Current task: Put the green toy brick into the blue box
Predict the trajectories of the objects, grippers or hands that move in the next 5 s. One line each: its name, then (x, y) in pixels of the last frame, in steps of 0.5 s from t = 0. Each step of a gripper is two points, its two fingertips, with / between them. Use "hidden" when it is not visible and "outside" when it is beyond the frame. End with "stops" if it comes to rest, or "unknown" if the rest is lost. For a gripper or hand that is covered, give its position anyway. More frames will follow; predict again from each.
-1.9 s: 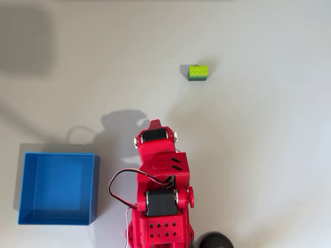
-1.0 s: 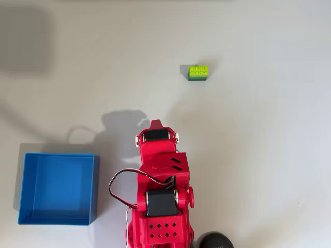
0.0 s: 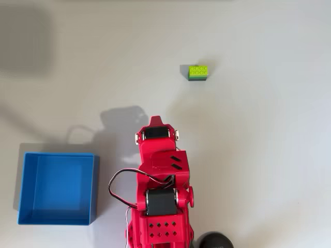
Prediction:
red robot gripper: (156, 116)/(156, 122) (172, 101)/(172, 109) (196, 91)/(195, 104) (199, 80)/(198, 97) (202, 70)/(200, 91) (203, 63)/(200, 86) (200, 62)/(198, 84) (198, 62)/(197, 83) (198, 67)/(197, 81) (199, 69)/(198, 82) (199, 70)/(198, 83)

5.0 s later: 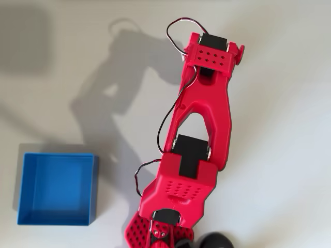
green toy brick: hidden hidden hidden hidden (50, 176) (52, 173) (56, 169) stops
red robot gripper: (199, 70)/(198, 83) (168, 72)/(168, 85) (104, 104)/(108, 116) (58, 150)/(63, 161) (49, 168)/(48, 181) (47, 166)/(47, 183) (44, 162)/(48, 183) (53, 148)/(58, 168) (69, 127)/(75, 142) (86, 106)/(91, 117) (128, 110)/(130, 118)

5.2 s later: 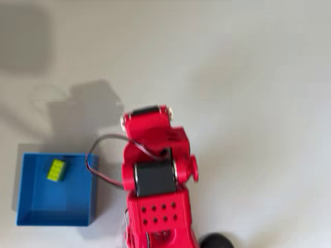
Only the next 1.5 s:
red robot gripper: (147, 115)/(148, 121) (151, 136)/(152, 141) stops

